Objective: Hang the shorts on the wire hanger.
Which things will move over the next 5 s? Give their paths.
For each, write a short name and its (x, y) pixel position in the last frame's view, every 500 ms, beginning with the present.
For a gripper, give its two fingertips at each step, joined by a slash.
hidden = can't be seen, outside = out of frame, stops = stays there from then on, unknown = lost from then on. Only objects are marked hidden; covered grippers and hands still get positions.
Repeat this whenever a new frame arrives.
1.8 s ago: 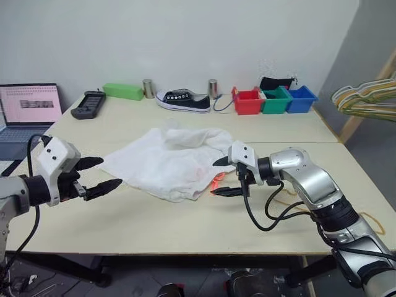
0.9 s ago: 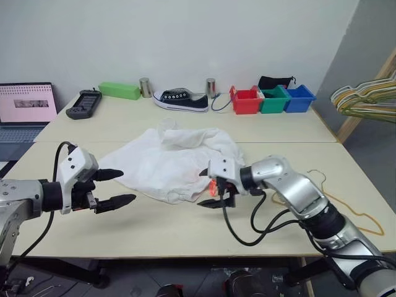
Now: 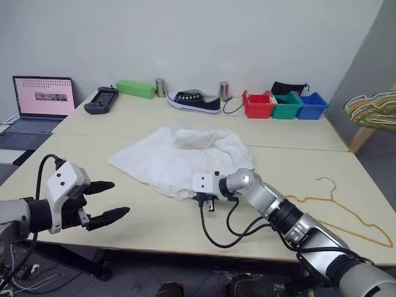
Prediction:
white shorts: (184, 160) (195, 171) (197, 173) (196, 171) (195, 173) (189, 163) (178, 125) (173, 127) (182, 161) (186, 181) (184, 188)
yellow wire hanger: (335, 215) (336, 214) (333, 213) (327, 208) (321, 203) (318, 201) (314, 197) (308, 192) (318, 200) (322, 204) (322, 204)
left gripper: (115, 184)/(130, 209) (135, 180)/(145, 205) (148, 183)/(154, 208) (150, 187)/(153, 207) (143, 197)/(145, 206) (132, 196)/(133, 200) (123, 146)/(124, 150) (131, 170)/(132, 173) (124, 204)/(125, 208) (122, 220)/(120, 227) (124, 219)/(120, 236)
right gripper: (194, 194)/(192, 198) (229, 195)/(229, 201) (242, 188)/(241, 196) (243, 182)/(241, 190) (242, 181)/(239, 190) (237, 170)/(235, 178) (226, 131)/(225, 136) (217, 126)/(217, 130) (228, 175)/(227, 180) (230, 205)/(229, 212) (229, 212)/(232, 230)

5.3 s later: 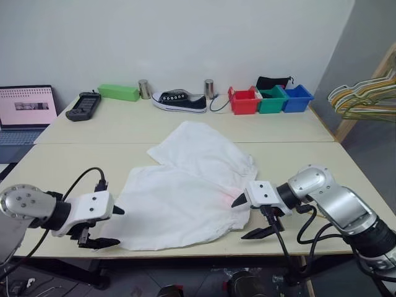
white shorts: (183, 191) (179, 192) (171, 196) (159, 199) stops
yellow wire hanger: (322, 204) (321, 203) (311, 196) (291, 185) (288, 185) (289, 168) (278, 149) (228, 128) (206, 124) stops
left gripper: (125, 212)/(121, 242) (161, 157)/(166, 187) (221, 139)/(230, 169) (247, 147)/(255, 176) (244, 151)/(252, 180) (228, 142)/(238, 169) (209, 131)/(220, 155) (185, 125)/(194, 145) (190, 155)/(194, 173) (189, 159)/(191, 166) (182, 152)/(182, 155)
right gripper: (231, 207)/(241, 238) (246, 170)/(243, 196) (304, 163)/(291, 181) (323, 168)/(312, 187) (324, 183)/(319, 193) (319, 176)/(316, 182) (306, 159)/(305, 162) (263, 111)/(264, 114) (245, 101)/(246, 104) (244, 101)/(245, 104) (244, 109)/(244, 122)

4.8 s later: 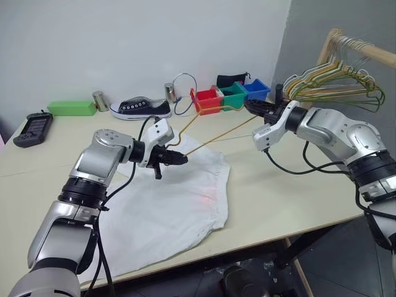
white shorts: (158, 200) (158, 200) (158, 200) (158, 200) (159, 200) (160, 199) (164, 198) (164, 198) (167, 197) (173, 195) (176, 194)
yellow wire hanger: (205, 123) (201, 130) (222, 134) (224, 140) (229, 135) (251, 140) (276, 182) (283, 212) (284, 214) (278, 212) (289, 213)
left gripper: (187, 158)/(188, 161) (173, 142)/(173, 146) (184, 132)/(185, 135) (187, 136)/(187, 139) (187, 132)/(189, 138) (187, 128)/(195, 152) (186, 150)/(198, 180) (185, 167)/(198, 196) stops
right gripper: (244, 101)/(244, 105) (245, 121)/(243, 146) (254, 119)/(249, 144) (257, 131)/(255, 142) (260, 138)/(260, 141) (275, 162)/(274, 165) (299, 223)/(298, 226) (300, 263)/(300, 266) (296, 266)/(296, 270) (288, 264)/(288, 267) (297, 264)/(297, 267)

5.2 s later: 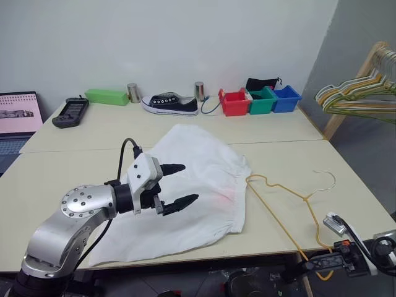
white shorts: (178, 194) (178, 193) (178, 193) (178, 193) (177, 193) (174, 190) (168, 187) (164, 189) (160, 191) (157, 193) (152, 199)
yellow wire hanger: (295, 214) (289, 215) (278, 214) (265, 199) (258, 175) (234, 141) (212, 138) (206, 139) (199, 140) (194, 141) (185, 146)
left gripper: (186, 167)/(199, 196) (185, 166)/(198, 195) (185, 165)/(198, 194) (185, 162)/(199, 192) (183, 148)/(197, 179) (172, 102)/(184, 135) (181, 112)/(179, 142) (176, 121)/(175, 142) (170, 131)/(170, 142) (165, 138)/(165, 143) (156, 144)/(156, 149)
right gripper: (303, 264)/(303, 267) (294, 266)/(294, 269) (283, 265)/(283, 269) (265, 243)/(265, 246) (259, 212)/(259, 215) (254, 173)/(254, 176) (246, 155)/(246, 158) (243, 153)/(242, 156) (239, 151)/(239, 154) (239, 150)/(237, 156) (249, 156)/(238, 167)

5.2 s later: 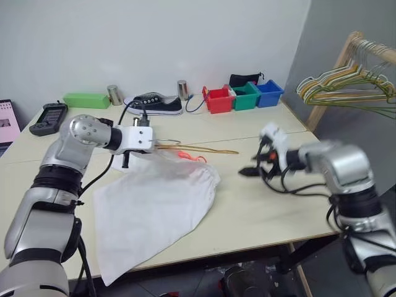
white shorts: (150, 201) (151, 201) (155, 200) (158, 199) (181, 196) (182, 196) (198, 179) (213, 177) (221, 176) stops
yellow wire hanger: (182, 147) (179, 148) (178, 150) (177, 151) (183, 155) (181, 155) (184, 157) (199, 150) (207, 150) (207, 148) (210, 142)
left gripper: (153, 147)/(153, 152) (150, 148)/(151, 153) (150, 149)/(151, 154) (150, 150)/(151, 155) (157, 155)/(159, 160) (152, 154)/(153, 159) (163, 157)/(163, 161) (175, 152)/(175, 157) (179, 149)/(179, 154) (179, 147)/(179, 152) (181, 134)/(185, 153)
right gripper: (253, 158)/(238, 172) (236, 177)/(226, 184) (230, 177)/(225, 182) (225, 176)/(224, 179) (241, 162)/(241, 165) (241, 162)/(239, 165) (220, 147)/(220, 150) (232, 151)/(232, 154) (246, 153)/(246, 157) (249, 151)/(249, 154) (249, 149)/(249, 153)

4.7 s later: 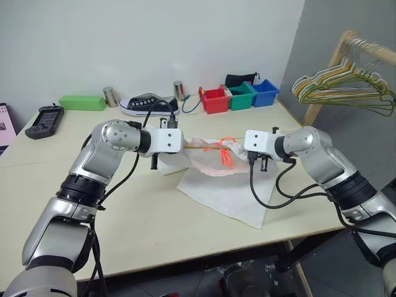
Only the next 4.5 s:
white shorts: (222, 175) (220, 173) (215, 169) (235, 168) (282, 170) (350, 148) (354, 146) (351, 149) (348, 153) (346, 155)
yellow wire hanger: (207, 147) (212, 139) (213, 134) (248, 134) (322, 141) (386, 102) (385, 109) (384, 112) (383, 114) (382, 116)
left gripper: (178, 147)/(178, 152) (183, 126)/(189, 153) (173, 109)/(175, 142) (183, 107)/(193, 141) (247, 116)/(260, 147) (286, 95)/(305, 126) (279, 92)/(299, 123) (272, 96)/(292, 125) (265, 99)/(284, 127) (248, 103)/(267, 129)
right gripper: (249, 149)/(249, 153) (249, 149)/(249, 153) (250, 147)/(249, 151) (275, 153)/(274, 157) (328, 169)/(326, 172) (379, 136)/(376, 139) (372, 136)/(371, 140) (379, 127)/(358, 134) (386, 117)/(345, 129) (390, 108)/(330, 123)

